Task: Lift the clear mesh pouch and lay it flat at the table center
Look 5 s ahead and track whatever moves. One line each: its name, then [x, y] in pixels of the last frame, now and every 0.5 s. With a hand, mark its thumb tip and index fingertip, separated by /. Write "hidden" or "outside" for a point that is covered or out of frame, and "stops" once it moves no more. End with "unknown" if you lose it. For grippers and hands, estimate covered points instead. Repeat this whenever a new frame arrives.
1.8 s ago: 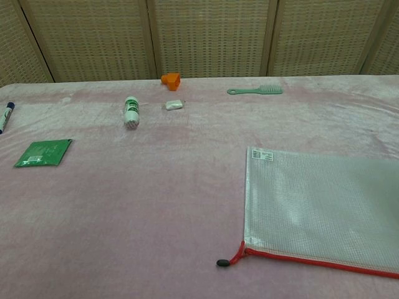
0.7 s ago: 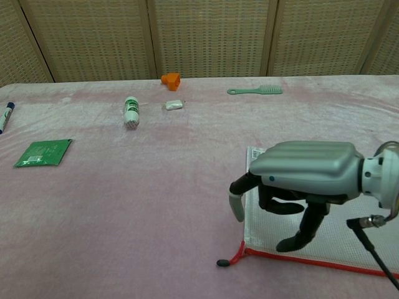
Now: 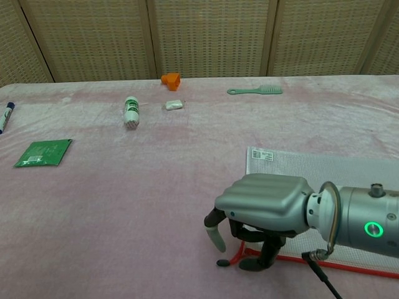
clear mesh pouch with red zipper: [344, 208] [344, 208] [344, 208] [341, 207] [325, 200] [296, 186] [266, 172] [256, 170] [255, 169] [255, 168] [258, 165]
left robot hand: outside outside outside outside outside outside outside [60, 105]/[84, 47] [124, 117]/[146, 69] [163, 118]/[175, 78] [177, 98]/[180, 79]
right robot hand: [240, 265]/[223, 250] [242, 263]/[230, 252] [241, 263]/[238, 256] [225, 249]/[226, 244] [210, 182]/[213, 177] [190, 94]/[194, 87] [170, 34]/[174, 26] [171, 31]/[175, 23] [178, 30]/[182, 22] [177, 32]/[181, 24] [181, 33]/[185, 24]

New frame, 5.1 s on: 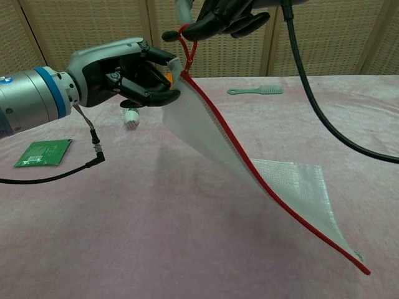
clear mesh pouch with red zipper: [259, 164] [254, 138] [243, 121] [221, 97] [202, 77] [193, 68] [188, 61] [184, 57] [182, 52] [186, 54] [190, 121]
left robot hand: [179, 93]/[180, 80] [179, 60]/[177, 51] [175, 45]/[175, 37] [169, 23]/[171, 16] [167, 3]/[168, 0] [166, 0]/[167, 0] [155, 0]/[157, 0] [124, 0]/[127, 0] [97, 0]/[100, 0] [89, 0]/[92, 0] [97, 0]/[100, 0]
right robot hand: [182, 32]/[186, 24] [215, 55]/[217, 45] [220, 73]/[222, 63] [222, 80]/[224, 70] [225, 85]/[228, 76] [232, 89]/[234, 80] [243, 95]/[244, 87] [270, 101]/[271, 93] [300, 105]/[301, 98] [330, 106]/[328, 99] [363, 103]/[342, 71]

